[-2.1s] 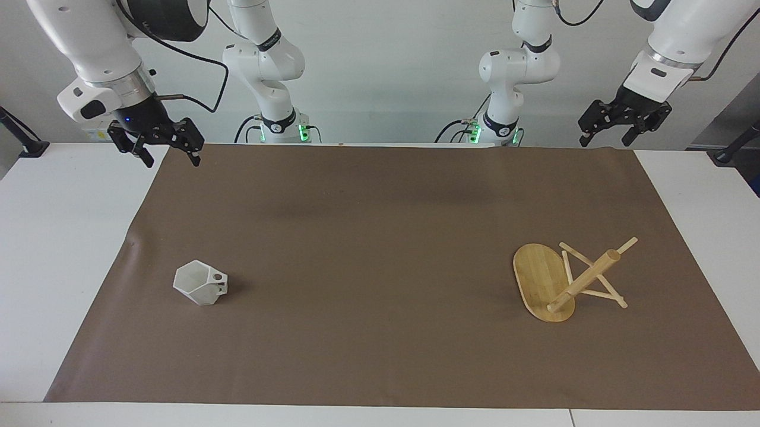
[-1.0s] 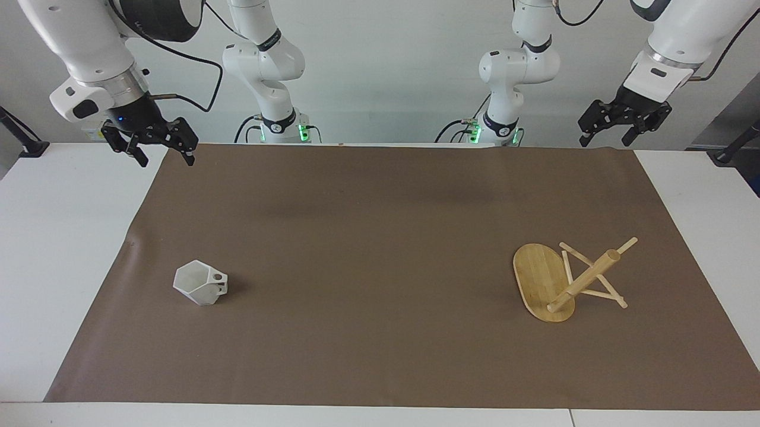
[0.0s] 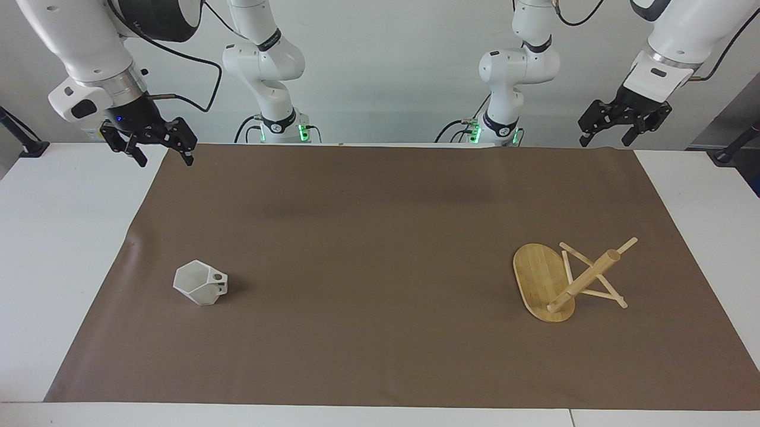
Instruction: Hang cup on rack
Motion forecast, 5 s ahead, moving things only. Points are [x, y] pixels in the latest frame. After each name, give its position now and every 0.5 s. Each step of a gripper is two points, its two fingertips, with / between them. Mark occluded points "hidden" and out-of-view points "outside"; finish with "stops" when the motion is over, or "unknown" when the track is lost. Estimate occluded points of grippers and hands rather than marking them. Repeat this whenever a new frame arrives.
robot's right gripper: [146, 164]/[189, 163] [146, 164]/[189, 163] [138, 171]/[183, 170] [135, 194]/[180, 194] [143, 239]/[187, 237] [150, 271]/[192, 266] [151, 280]/[192, 275] [152, 282]/[191, 278] [151, 281]/[189, 280] [157, 283]/[186, 282] [169, 284]/[181, 284]

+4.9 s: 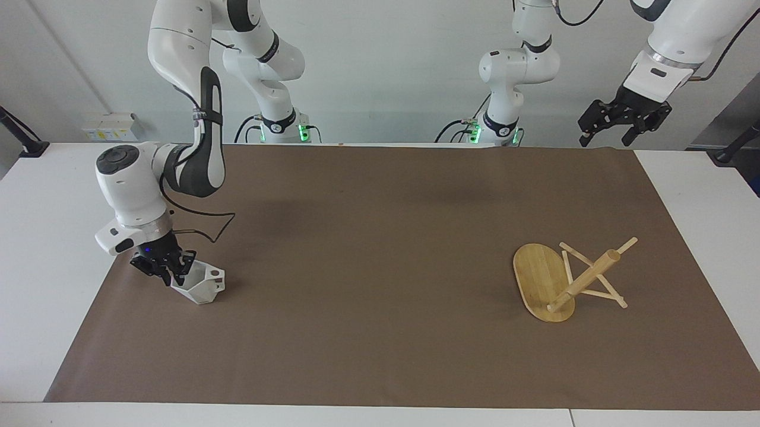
white hexagonal cup: [198, 281] [196, 283] [198, 280] [227, 258] [278, 238] [346, 201] [381, 175] [409, 164] [418, 161] [420, 160] [437, 156]
robot's left gripper: [585, 143]/[625, 142] [585, 143]/[625, 142] [585, 143]/[625, 142] [585, 143]/[624, 142] [583, 142]/[622, 141] [578, 126]/[614, 121] [563, 121]/[594, 110] [542, 119]/[562, 102] [541, 122]/[550, 100] [526, 146]/[517, 116] [522, 165]/[505, 132]
robot's right gripper: [169, 284]/[181, 283] [174, 284]/[177, 284] [178, 281]/[179, 281] [199, 260]/[201, 259] [256, 243]/[258, 242] [329, 209]/[330, 208] [363, 180]/[364, 179] [392, 170]/[394, 170] [395, 169]/[396, 168] [396, 168]/[398, 167] [411, 164]/[412, 163]

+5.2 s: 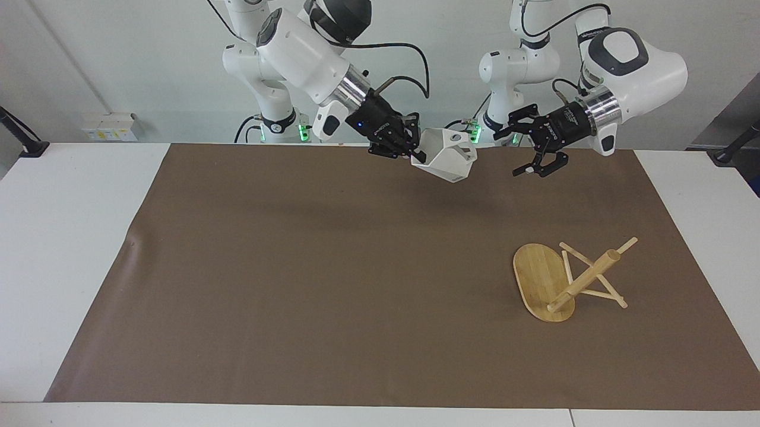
white hexagonal cup: [445, 154] [464, 149] [464, 151] [465, 151] [464, 151] [461, 150] [457, 149] [457, 150] [458, 152] [463, 164] [479, 192]
robot's left gripper: [515, 172]/[496, 139] [486, 175]/[470, 142] [487, 175]/[471, 144] [482, 176]/[467, 145] [480, 175]/[468, 152] [475, 173]/[464, 151] [473, 173]/[462, 150] [473, 173]/[462, 151] [474, 176]/[464, 154] [480, 181]/[470, 160] [504, 205]/[487, 184]
robot's right gripper: [422, 161]/[423, 161] [441, 155]/[443, 155] [443, 158]/[444, 157] [443, 158]/[444, 157] [443, 158]/[444, 157] [440, 159]/[446, 156] [431, 162]/[451, 153] [419, 165]/[451, 149] [411, 170]/[442, 156] [384, 184]/[414, 171] [332, 206]/[365, 196]

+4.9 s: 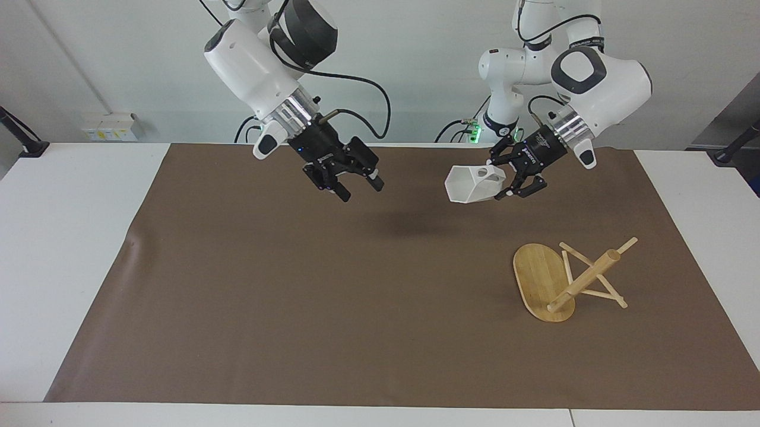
white hexagonal cup: [474, 184] [497, 217] [517, 237] [531, 249] [539, 254] [547, 258] [553, 259] [558, 262] [561, 266] [566, 275] [566, 275]
robot's left gripper: [497, 198]/[482, 176] [520, 222]/[499, 204] [538, 235]/[514, 219] [550, 246]/[524, 231] [555, 250]/[528, 236] [561, 252]/[534, 239] [565, 253]/[537, 241] [568, 255]/[540, 244] [573, 255]/[542, 243] [581, 254]/[543, 240] [591, 248]/[553, 231]
robot's right gripper: [349, 199]/[380, 189] [271, 212]/[308, 202] [216, 206]/[253, 201] [188, 192]/[228, 192] [183, 174]/[224, 175] [165, 157]/[208, 160] [141, 156]/[183, 161] [138, 164]/[180, 170] [143, 170]/[185, 176] stops

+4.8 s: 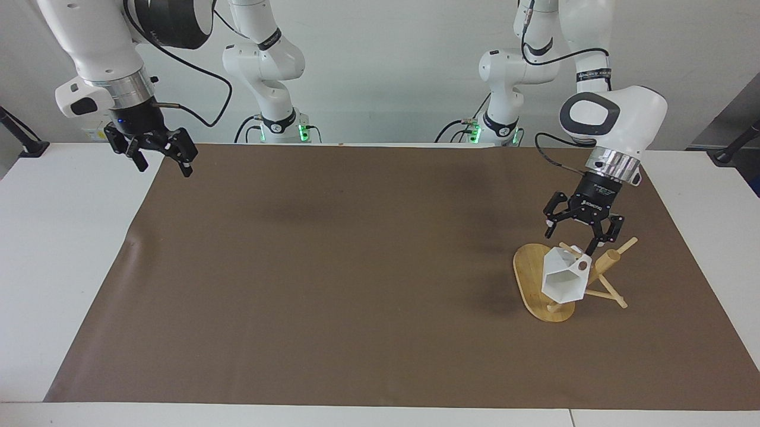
robot's left gripper: [588, 253]/[550, 238] [597, 232]/[560, 212] [623, 205]/[586, 181] [630, 197]/[608, 172] [623, 195]/[622, 173] [612, 186]/[635, 174] [594, 166]/[632, 161] [599, 164]/[639, 161] [582, 164]/[623, 162] [581, 163]/[622, 161] [579, 158]/[620, 157]

